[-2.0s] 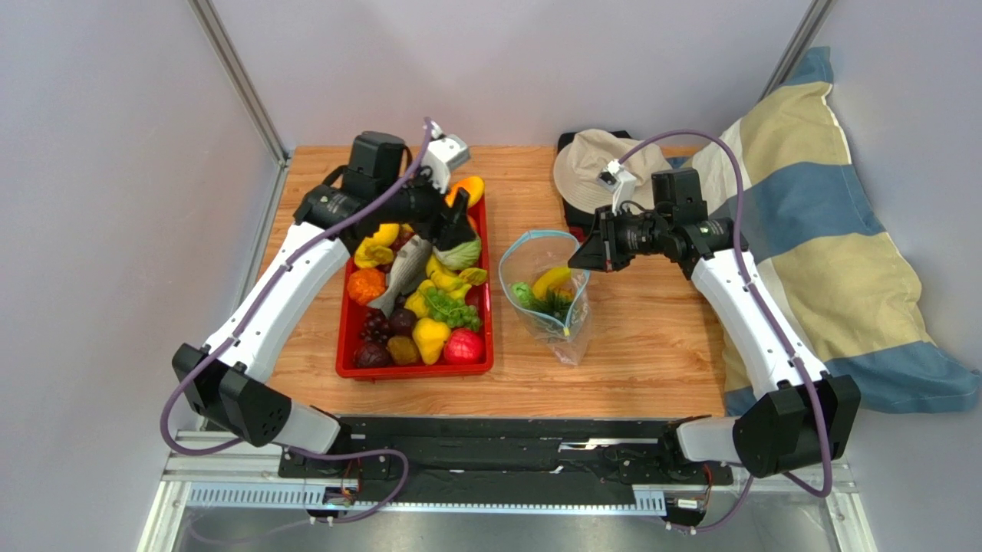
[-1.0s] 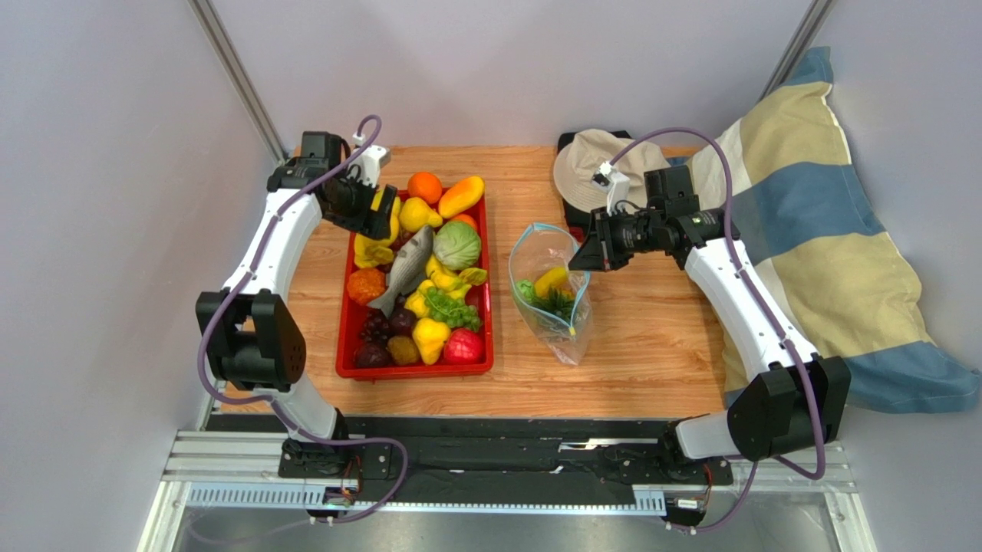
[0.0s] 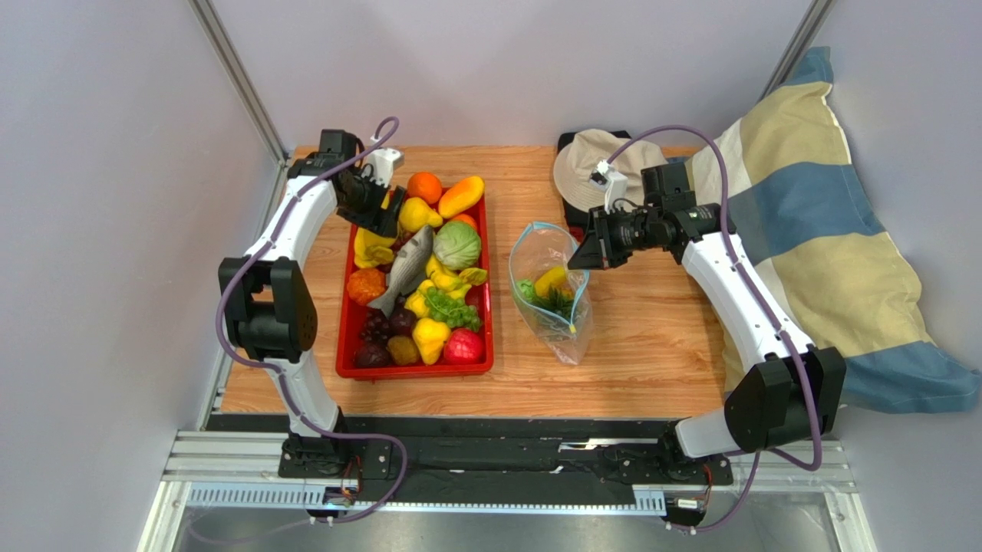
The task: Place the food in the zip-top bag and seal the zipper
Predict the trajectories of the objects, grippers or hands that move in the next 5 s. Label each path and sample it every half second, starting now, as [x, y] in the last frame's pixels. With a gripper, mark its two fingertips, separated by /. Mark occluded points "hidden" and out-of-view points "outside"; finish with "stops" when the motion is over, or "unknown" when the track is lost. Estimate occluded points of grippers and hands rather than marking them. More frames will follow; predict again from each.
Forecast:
yellow lemon: [387, 201] [417, 183] [532, 234] [559, 253] [554, 264] [552, 267] [552, 267] [552, 267] [552, 267] [549, 273] [548, 289]
orange-yellow mango: [462, 196] [462, 196] hidden hidden [462, 196] [462, 196] [461, 197] [460, 196] [463, 177] [497, 168] [561, 252]
robot's left gripper: [370, 222]/[396, 234] [409, 178]/[424, 189] [542, 228]/[552, 246] [542, 234]/[564, 262] [451, 176]/[479, 197] [444, 158]/[470, 178] [451, 170]/[475, 193] [464, 187]/[483, 204] [463, 148]/[484, 162] [511, 169]/[533, 187] [571, 244]/[587, 263]

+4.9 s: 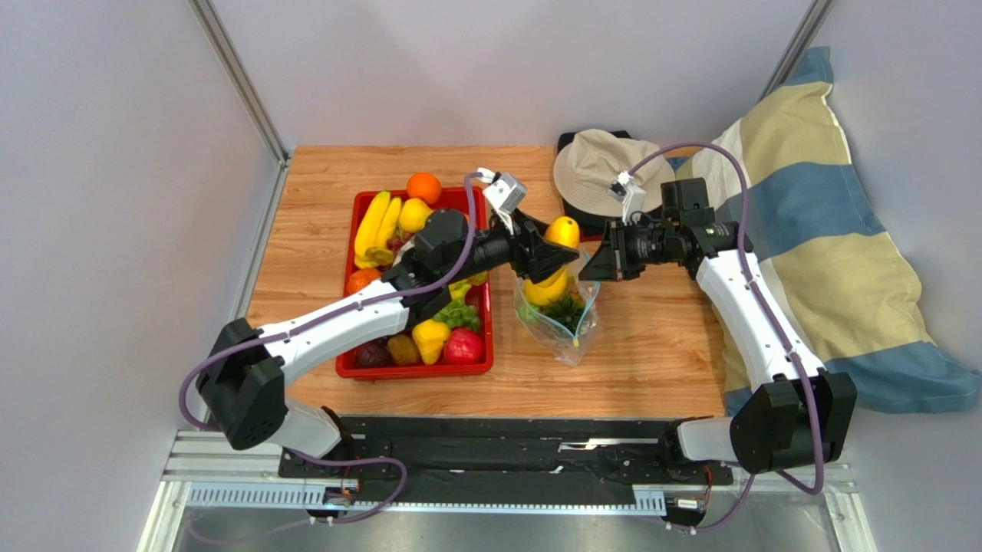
clear zip-top bag: [557, 299] [558, 297] [558, 297] [561, 297] [567, 293] [570, 287] [570, 284] [567, 286] [566, 290] [560, 292] [563, 309]
yellow lemon: [546, 285] [552, 299] [549, 293] [550, 282] [557, 272] [559, 269] [557, 271] [554, 275] [549, 280] [533, 280] [537, 301]
orange-yellow mango: [558, 244] [568, 276] [560, 266] [565, 242] [577, 226] [583, 246] [583, 259] [583, 266] [581, 269] [570, 272] [572, 289]
robot's left gripper: [561, 233]/[579, 252] [570, 268]/[585, 286] [559, 241]/[580, 259] [564, 227]/[583, 249] [580, 206]/[601, 223] [568, 215]/[600, 237] [512, 164]/[542, 196] [509, 235]/[534, 259] [530, 272]/[530, 272] [543, 259]/[543, 259] [533, 298]/[534, 298]
robot's right gripper: [581, 276]/[581, 276] [579, 275]/[579, 275] [580, 273]/[580, 273] [586, 265]/[586, 265] [590, 252]/[590, 252] [599, 248]/[599, 248] [600, 247]/[600, 247] [597, 251]/[597, 251] [595, 257]/[601, 257] [607, 252]/[607, 252] [598, 274]/[598, 274]

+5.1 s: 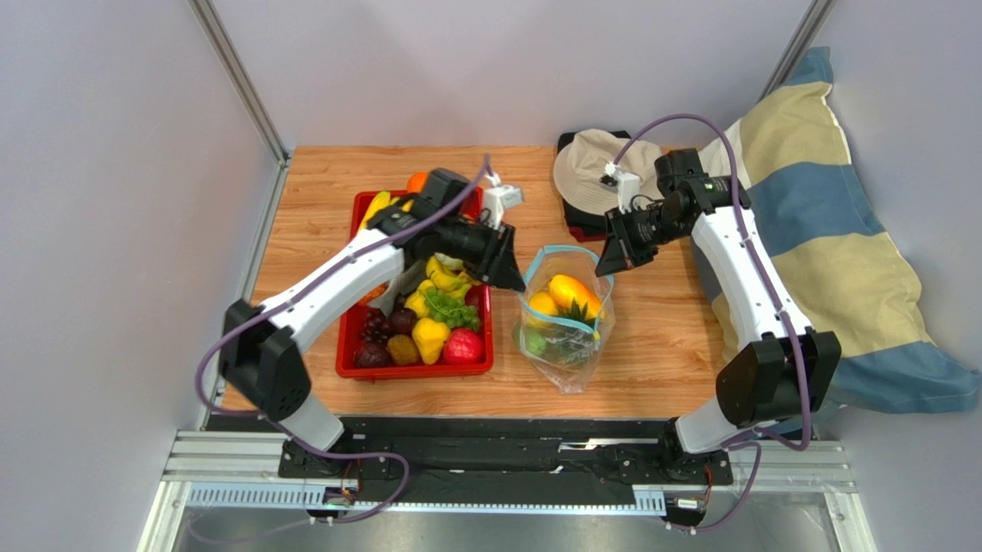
orange-yellow mango: [574, 296] [571, 296] [570, 295] [569, 294] [568, 294] [562, 294] [558, 297] [556, 300] [553, 299] [560, 292] [562, 289]
green grape bunch: [451, 310] [451, 310] [452, 310] [453, 310] [466, 255] [526, 249] [538, 305] [525, 320] [526, 330] [534, 335] [537, 335]
robot's left gripper: [516, 281]/[525, 287] [434, 259]/[443, 294] [448, 280]/[438, 313] [441, 296]/[441, 296] [453, 236]/[453, 236] [525, 221]/[525, 221] [545, 281]/[541, 288] [527, 290]/[496, 332] [529, 345]/[513, 359] [541, 329]/[541, 329] [548, 320]/[548, 320]
robot's right gripper: [599, 273]/[599, 273] [591, 273]/[591, 273] [584, 274]/[584, 274] [583, 271]/[583, 271] [581, 271]/[581, 271] [576, 270]/[576, 270] [568, 272]/[568, 272] [566, 271]/[566, 271] [565, 268]/[565, 268] [566, 277]/[575, 256] [611, 341]/[621, 319]

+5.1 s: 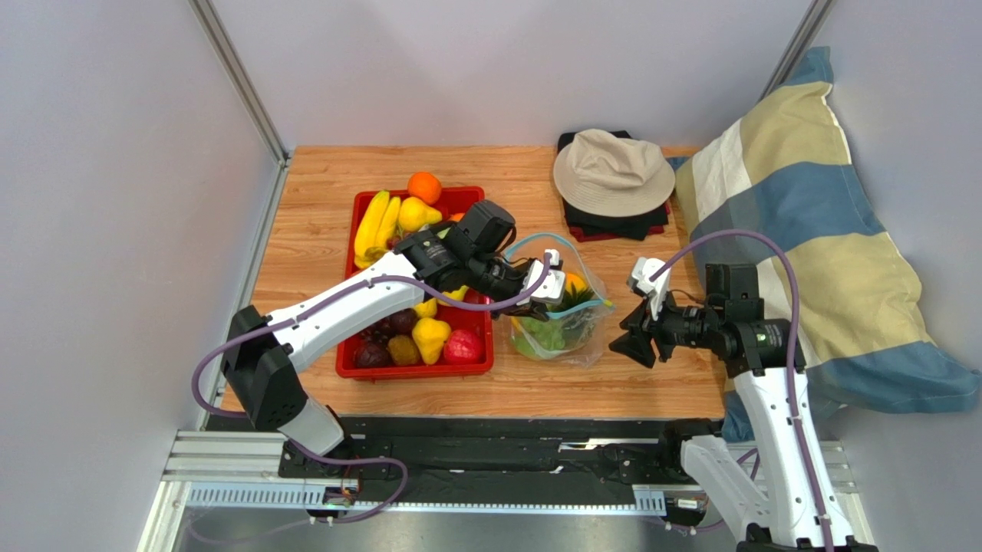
clear zip-top bag: [555, 304] [555, 304] [561, 306] [566, 309] [568, 311] [569, 316] stops
robot's left gripper: [548, 320]/[548, 320] [546, 324]/[546, 324] [545, 322]/[545, 322] [545, 319]/[545, 319] [546, 322]/[546, 322] [549, 309]/[545, 327] [597, 285]/[590, 307] [611, 301]/[603, 320] [612, 313]/[612, 314] [598, 304]/[598, 306] [590, 300]/[589, 302]
robot's right gripper: [610, 345]/[619, 326] [605, 322]/[611, 307] [606, 302]/[606, 302] [606, 314]/[610, 301] [603, 319]/[608, 302] [606, 317]/[606, 317] [607, 319]/[607, 319] [607, 319]/[607, 319] [608, 320]/[608, 320] [611, 319]/[611, 319] [607, 330]/[617, 295]

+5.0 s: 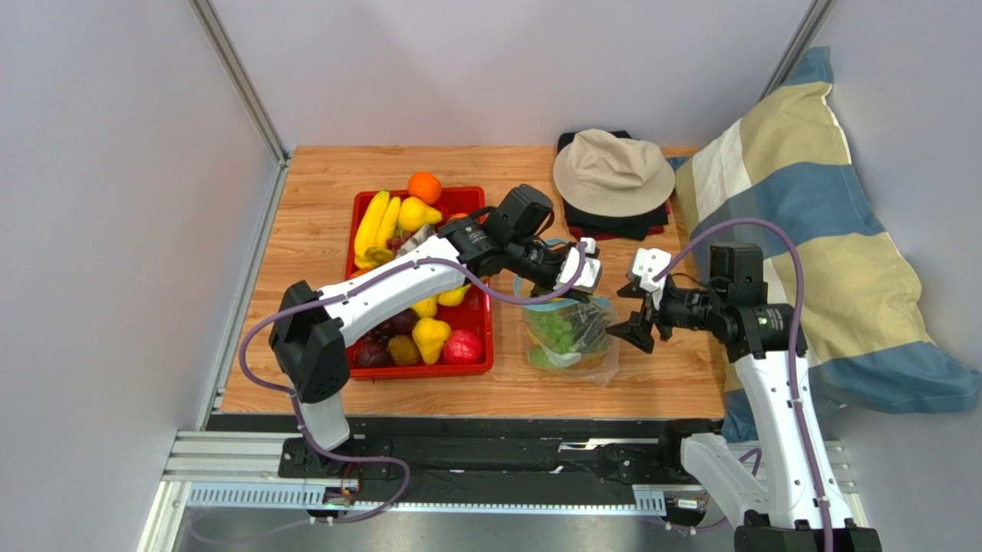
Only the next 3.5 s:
clear zip-top bag: [571, 319] [569, 320] [566, 323] [574, 313] [573, 327] [570, 335] [566, 301] [563, 297]
yellow lemon: hidden hidden hidden hidden hidden [538, 350] [537, 315] [535, 311]
orange-yellow mango: [560, 299] [556, 299] [553, 299] [553, 285] [555, 303] [550, 336] stops
green grape bunch: [554, 331] [554, 331] [550, 323] [556, 312] [559, 330] [558, 332] [551, 285] [545, 282]
robot's left gripper: [591, 300]/[590, 301] [597, 300]/[596, 301] [571, 290]/[570, 291] [514, 270]/[514, 271] [503, 289]/[503, 290] [506, 302]/[505, 303] [514, 247]/[516, 253] [475, 167]/[500, 193]
robot's right gripper: [607, 329]/[616, 295] [604, 304]/[604, 304] [615, 302]/[615, 302] [637, 292]/[637, 291] [645, 299]/[645, 299] [641, 305]/[641, 305] [633, 257]/[637, 253] [628, 237]/[657, 220]

